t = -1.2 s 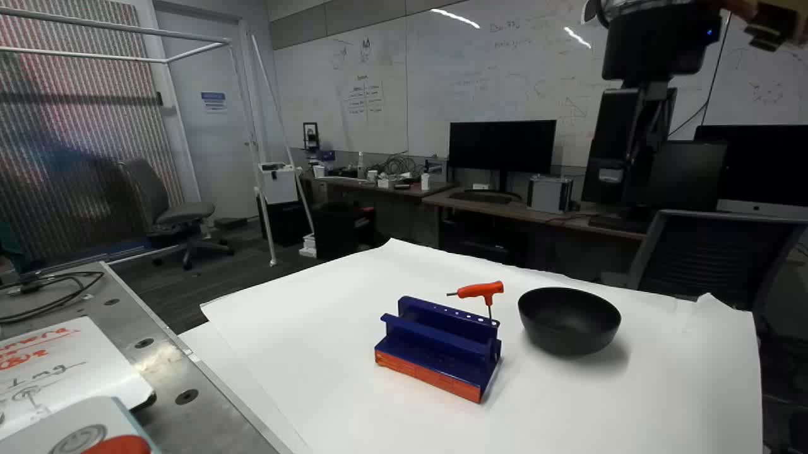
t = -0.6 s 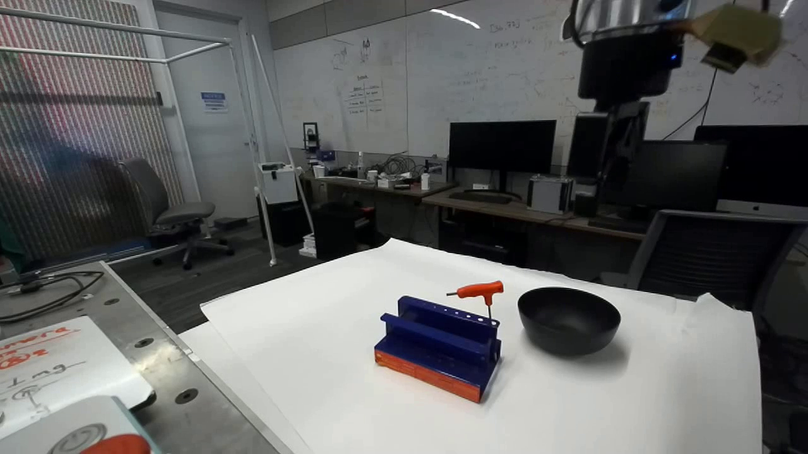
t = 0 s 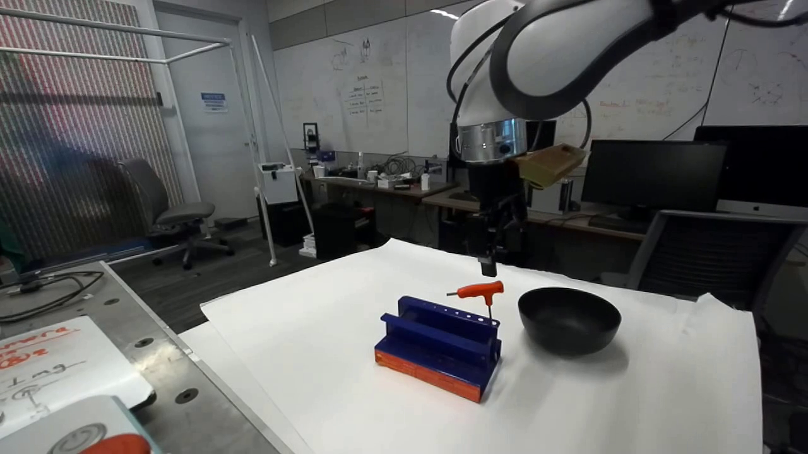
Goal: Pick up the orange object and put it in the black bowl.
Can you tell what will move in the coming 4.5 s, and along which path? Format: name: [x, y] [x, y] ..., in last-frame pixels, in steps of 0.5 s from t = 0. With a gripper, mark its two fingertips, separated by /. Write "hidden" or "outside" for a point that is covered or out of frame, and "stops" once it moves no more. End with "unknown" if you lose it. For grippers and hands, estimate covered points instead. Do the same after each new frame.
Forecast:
orange T-handle hex key: [480, 294] [480, 294] [480, 294] [480, 293] [481, 293] [487, 289] [503, 277] [520, 264] [532, 269] [537, 297]
gripper: [514, 251]/[491, 275] [506, 267]/[494, 286] [510, 268]/[503, 288] [499, 279]/[495, 300] [488, 300]/[485, 315] [486, 304]/[485, 309] [482, 272]/[481, 276] [503, 232]/[498, 238] [547, 282]/[542, 289] [568, 301]/[553, 322]

